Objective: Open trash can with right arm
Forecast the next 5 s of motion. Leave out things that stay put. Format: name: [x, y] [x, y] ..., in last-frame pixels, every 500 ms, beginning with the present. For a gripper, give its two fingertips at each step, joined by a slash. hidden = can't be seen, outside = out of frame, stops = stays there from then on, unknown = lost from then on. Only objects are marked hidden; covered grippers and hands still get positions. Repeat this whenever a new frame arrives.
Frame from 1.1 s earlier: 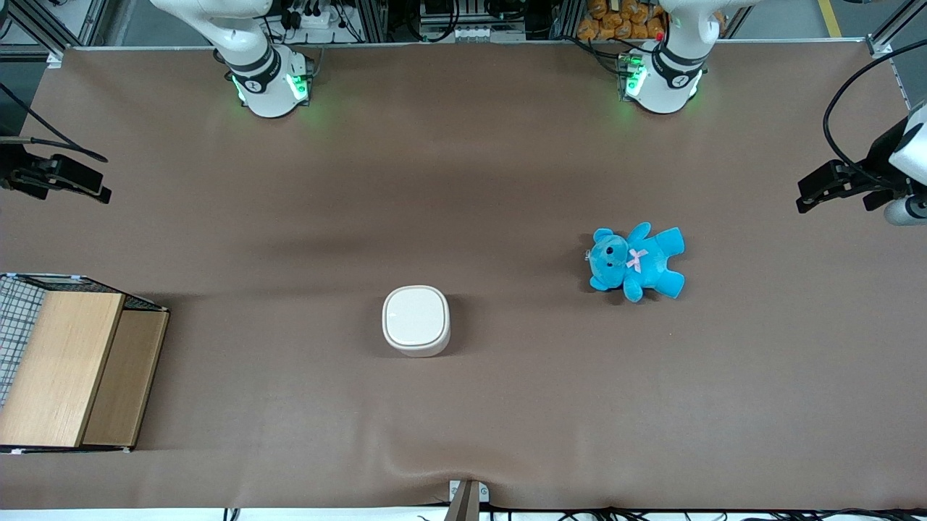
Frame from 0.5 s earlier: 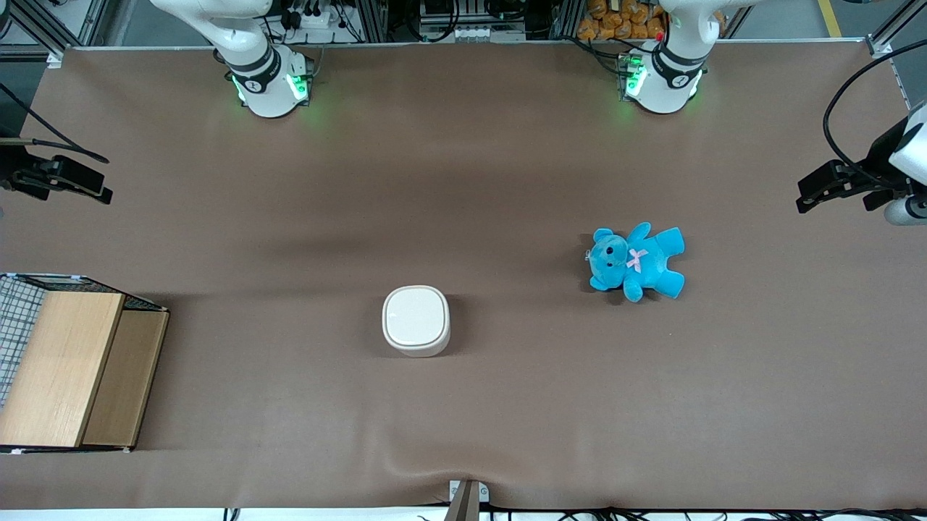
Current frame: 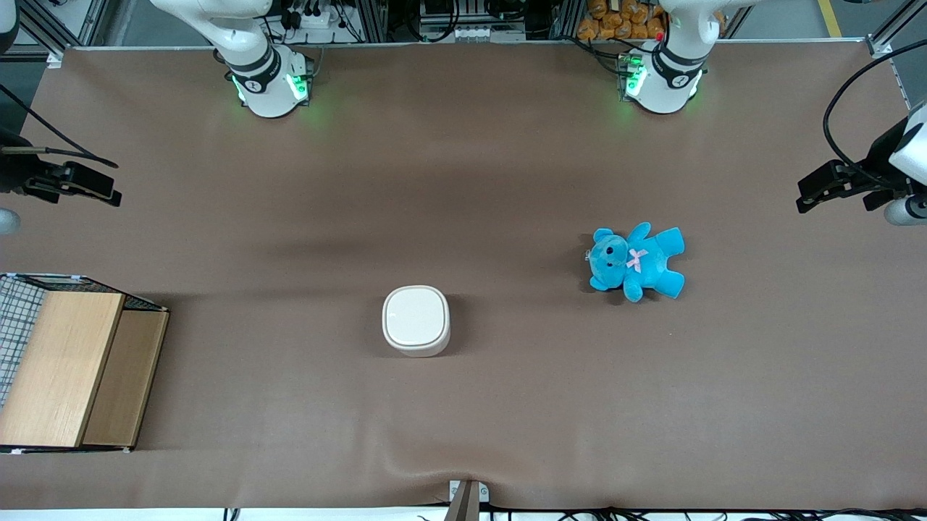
gripper: [55, 193]/[114, 197] [61, 191]/[119, 195] [85, 194]/[136, 196] [184, 228]/[206, 230] [264, 261]/[275, 263] [336, 297]/[337, 297] [373, 301]/[374, 301] [387, 308]/[387, 308] [391, 309]/[391, 309] stops

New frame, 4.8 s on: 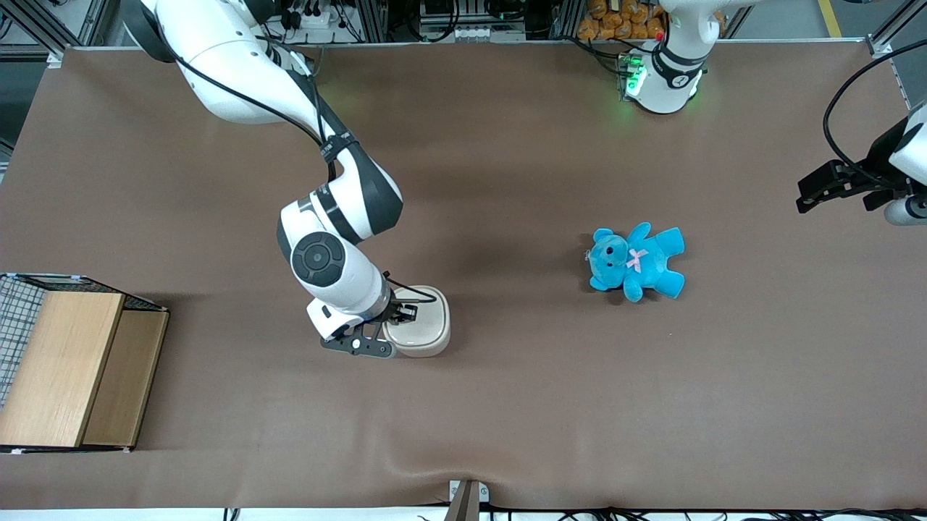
gripper: [391, 312]/[391, 312] [394, 314]/[395, 314] [387, 303]/[387, 303] [393, 293]/[394, 293] [370, 289]/[381, 292] [304, 287]/[346, 303] [221, 270]/[271, 287] [123, 239]/[179, 253] [64, 206]/[125, 213] [10, 185]/[74, 188] [11, 179]/[75, 181]

